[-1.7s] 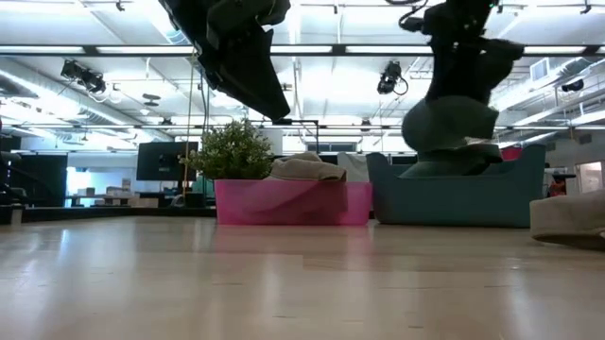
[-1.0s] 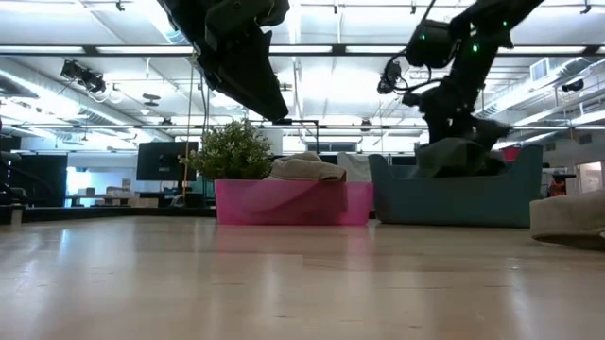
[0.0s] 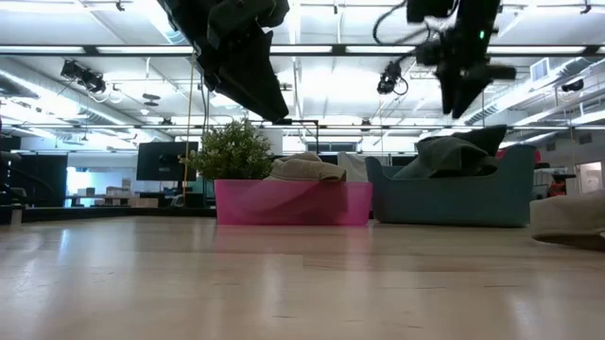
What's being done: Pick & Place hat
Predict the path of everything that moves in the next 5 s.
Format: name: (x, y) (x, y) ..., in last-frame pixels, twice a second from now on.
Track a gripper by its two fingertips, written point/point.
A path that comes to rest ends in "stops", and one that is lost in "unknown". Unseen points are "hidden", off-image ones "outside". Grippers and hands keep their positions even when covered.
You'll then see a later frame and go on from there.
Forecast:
tan cap: (584, 220) (584, 220) (585, 220) (586, 220) (567, 181) (401, 73) (355, 120) (317, 159) (312, 161) (306, 162) (302, 163)
robot's left gripper: (277, 120)/(285, 115) (277, 120)/(285, 116) (277, 119)/(285, 115) (277, 119)/(285, 115) (276, 120)/(285, 114) (241, 72)/(246, 59) (241, 51)/(246, 39) (242, 57)/(248, 46) (238, 62)/(244, 51) (228, 76)/(235, 69) (287, 101)/(293, 99)
robot's right gripper: (454, 121)/(446, 116) (513, 34)/(504, 49) outside outside outside (384, 29)/(384, 31) (332, 80)/(333, 81) (299, 146)/(300, 147) (284, 135)/(290, 142) (294, 67)/(299, 75) outside/(373, 7)

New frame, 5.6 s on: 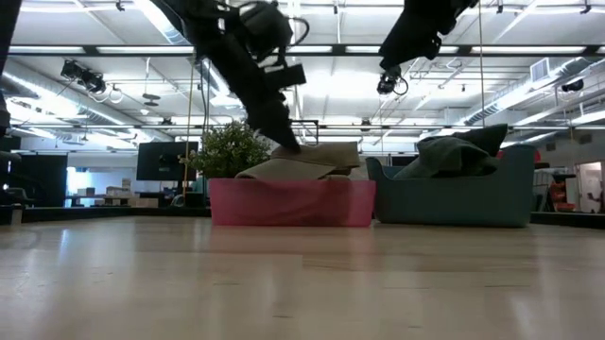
robot's left gripper: (296, 145)/(297, 150) (293, 158)/(293, 158) (278, 157)/(278, 157) (279, 160)/(278, 164) (244, 84)/(246, 87) (185, 59)/(186, 54) (166, 82)/(164, 75) (157, 75)/(151, 66) (157, 69)/(150, 62) (159, 86)/(151, 80) (158, 93)/(150, 87)
robot's right gripper: (381, 52)/(382, 65) (381, 58)/(381, 70) (381, 59)/(382, 70) (381, 58)/(382, 70) (397, 12)/(397, 30) outside/(432, 17) (465, 22)/(455, 39) (486, 46)/(473, 62) (486, 58)/(473, 72) (491, 54)/(475, 69) (495, 56)/(478, 71)

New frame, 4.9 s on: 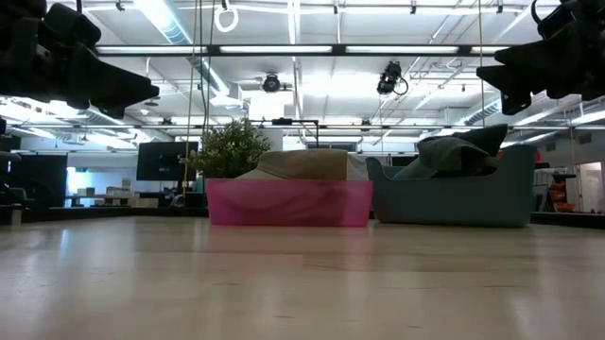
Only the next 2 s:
robot's right gripper: (495, 57)/(478, 72) (504, 54)/(483, 69) (512, 54)/(489, 70) stops

